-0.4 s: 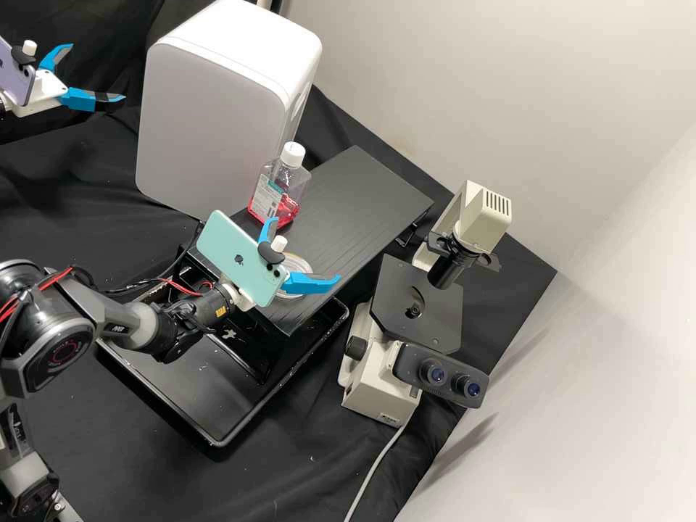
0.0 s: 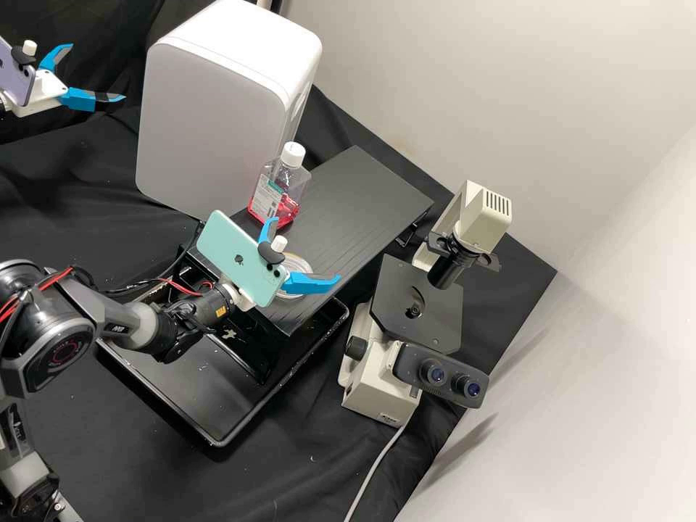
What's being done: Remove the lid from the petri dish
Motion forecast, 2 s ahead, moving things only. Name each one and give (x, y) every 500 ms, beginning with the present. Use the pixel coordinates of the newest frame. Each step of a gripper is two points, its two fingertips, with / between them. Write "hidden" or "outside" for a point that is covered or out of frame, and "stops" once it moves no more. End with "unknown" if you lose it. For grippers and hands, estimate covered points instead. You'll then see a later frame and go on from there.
robot's left gripper: (117, 99)/(63, 50) (127, 132)/(80, 90) (118, 197)/(91, 144) (100, 240)/(88, 180) (85, 244)/(80, 182)

